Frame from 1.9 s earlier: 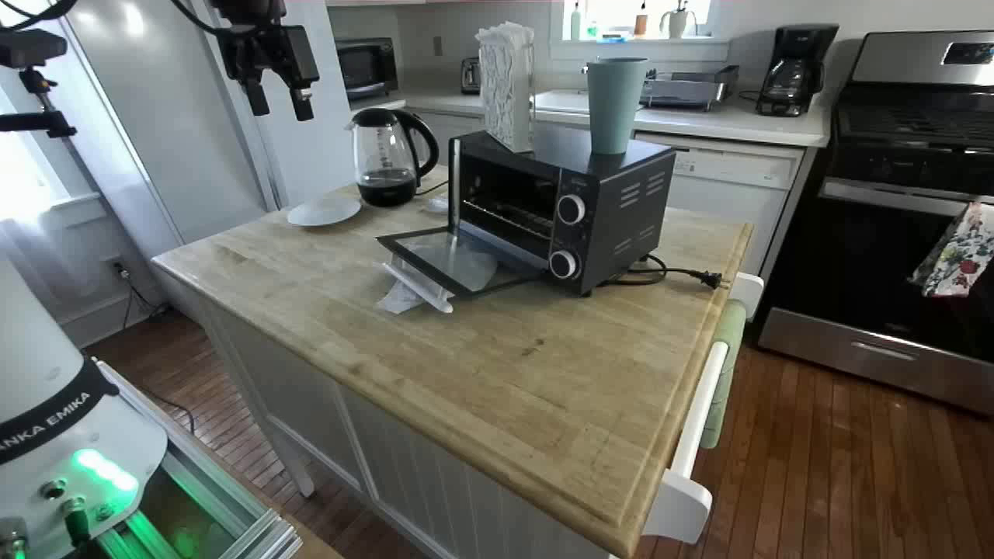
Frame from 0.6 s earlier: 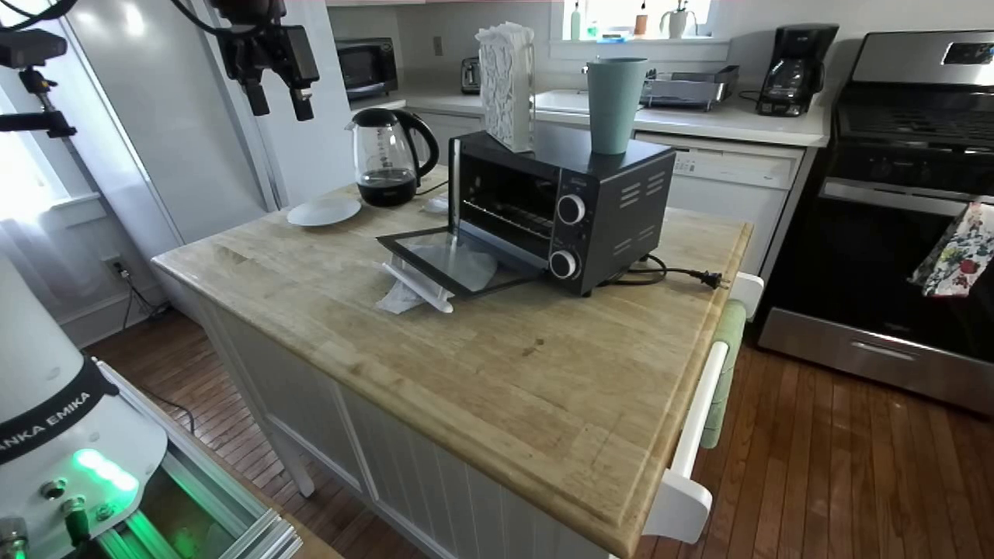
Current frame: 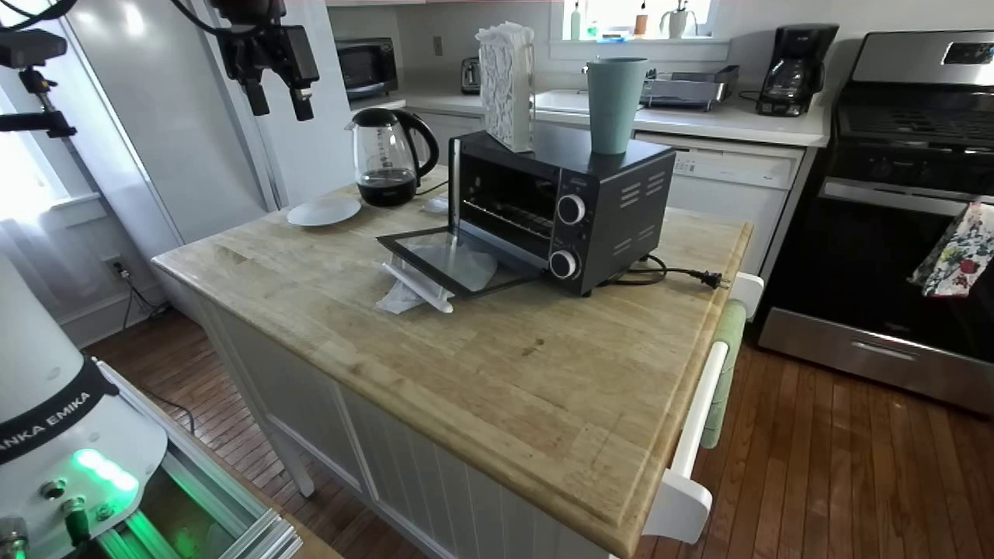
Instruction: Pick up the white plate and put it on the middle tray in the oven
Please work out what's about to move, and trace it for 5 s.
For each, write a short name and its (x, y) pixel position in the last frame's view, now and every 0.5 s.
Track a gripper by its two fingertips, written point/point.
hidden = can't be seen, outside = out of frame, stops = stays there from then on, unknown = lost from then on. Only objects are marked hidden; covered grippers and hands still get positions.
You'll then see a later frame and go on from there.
gripper: (306, 118)/(267, 115) (290, 136)/(250, 123) (284, 167)/(249, 142) (315, 190)/(290, 162) (331, 211)/(307, 184) (340, 220)/(313, 197) (342, 222)/(315, 198) (347, 224)/(323, 199) (347, 226)/(324, 200) (348, 226)/(326, 201) (346, 225)/(330, 206)

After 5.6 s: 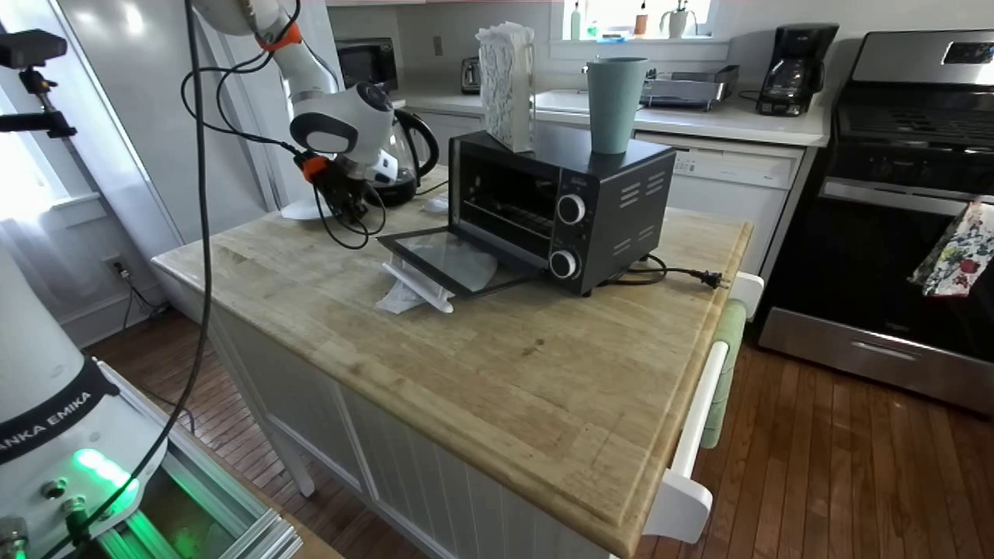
white plate: (317, 206) (314, 200) (295, 194) (278, 197) (302, 197) hidden hidden hidden hidden (493, 194) (516, 198)
gripper: (340, 219)/(336, 215) (337, 209)/(334, 206) (319, 199)/(316, 196) (308, 211)/(306, 207) (328, 218)/(327, 213) (372, 223)/(370, 218) (396, 227)/(395, 222) (398, 230)/(397, 225) (434, 220)/(433, 215) (481, 214)/(481, 209) (500, 216)/(502, 211)

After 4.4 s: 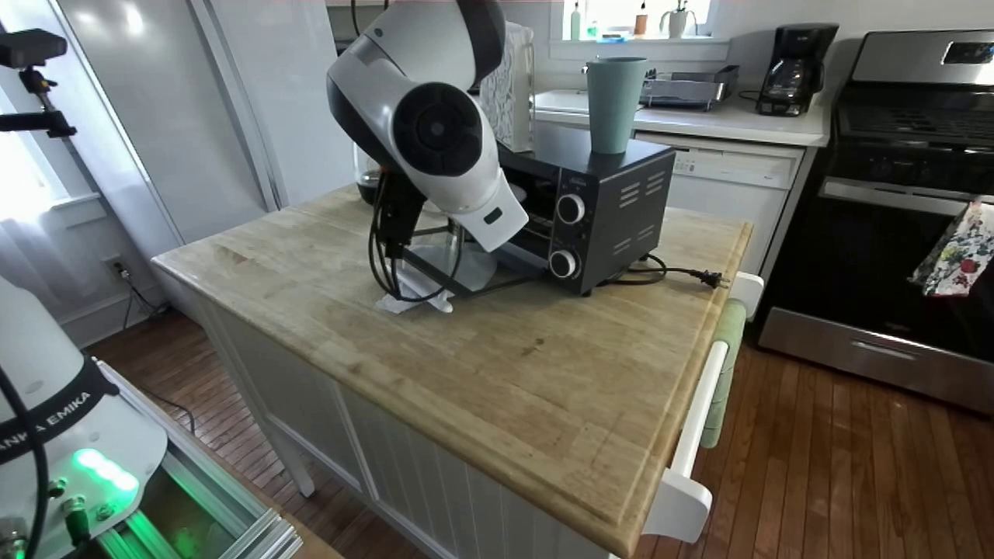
white plate: (488, 193) (515, 199) stops
gripper: (474, 213)/(474, 208) (498, 216)/(500, 211) (507, 211)/(508, 207) (511, 210)/(513, 205) (505, 223)/(513, 200) (503, 221)/(512, 197) (512, 204)/(513, 202) (513, 205)/(514, 203) (512, 208)/(513, 205) (503, 215)/(508, 200) (495, 209)/(498, 198)

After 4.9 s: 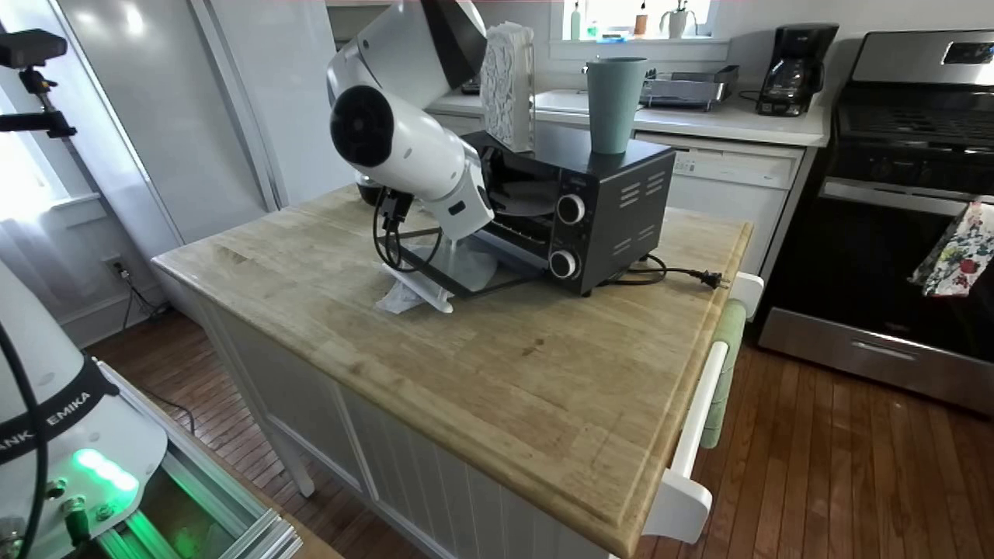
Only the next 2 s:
gripper: (498, 207)/(501, 197) (479, 224)/(482, 212) (439, 234)/(440, 224) (407, 232)/(388, 182) (420, 217)/(382, 137)

